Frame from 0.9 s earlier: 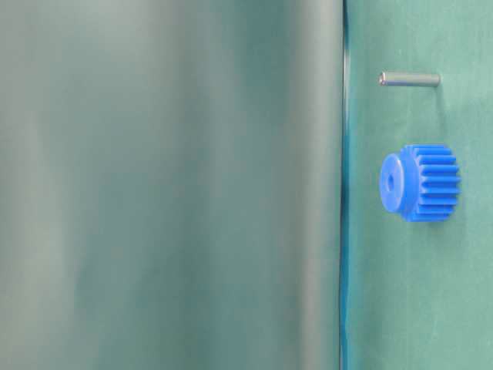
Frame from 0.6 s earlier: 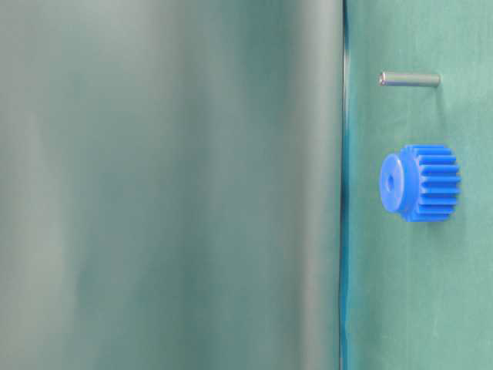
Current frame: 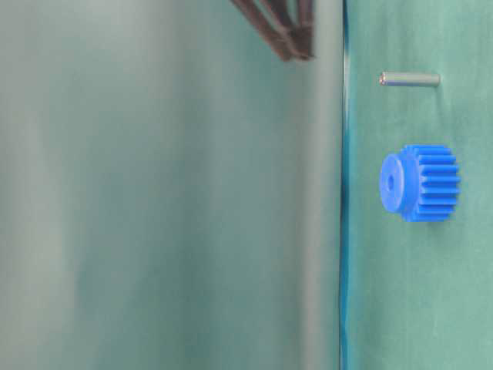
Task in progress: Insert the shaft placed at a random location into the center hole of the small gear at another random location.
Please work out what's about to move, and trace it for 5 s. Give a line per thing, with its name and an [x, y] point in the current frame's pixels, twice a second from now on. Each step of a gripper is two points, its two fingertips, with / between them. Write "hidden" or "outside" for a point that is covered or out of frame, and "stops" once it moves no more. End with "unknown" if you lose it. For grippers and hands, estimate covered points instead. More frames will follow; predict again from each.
silver metal shaft: [410, 79] [410, 79] [407, 79] [404, 75] [320, 75] [320, 139] [323, 181] [345, 188] [361, 184] [325, 182] [325, 183]
black robot gripper: [307, 57]/[287, 58] [389, 84]/[367, 81] [387, 92]/[380, 90] [382, 88]/[374, 87] [296, 88]/[292, 87] [297, 153]/[293, 151] [301, 197]/[296, 195] [323, 205]/[318, 203] [338, 201]/[333, 199] [301, 197]/[297, 195] [301, 197]/[297, 195]

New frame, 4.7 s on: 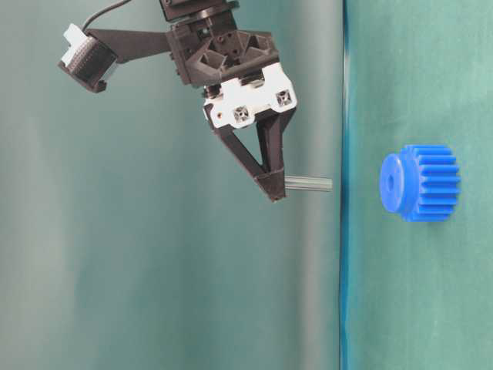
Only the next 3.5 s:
silver metal shaft: [302, 183] [340, 183] [377, 183] [403, 183] [409, 183] [411, 185] stops
black robot gripper: [278, 197]/[275, 195] [316, 197]/[312, 195] [354, 198]/[349, 196] [381, 197]/[375, 194] [386, 197]/[380, 195] [375, 200]/[362, 191] [296, 191]/[287, 185] [241, 131]/[235, 130]

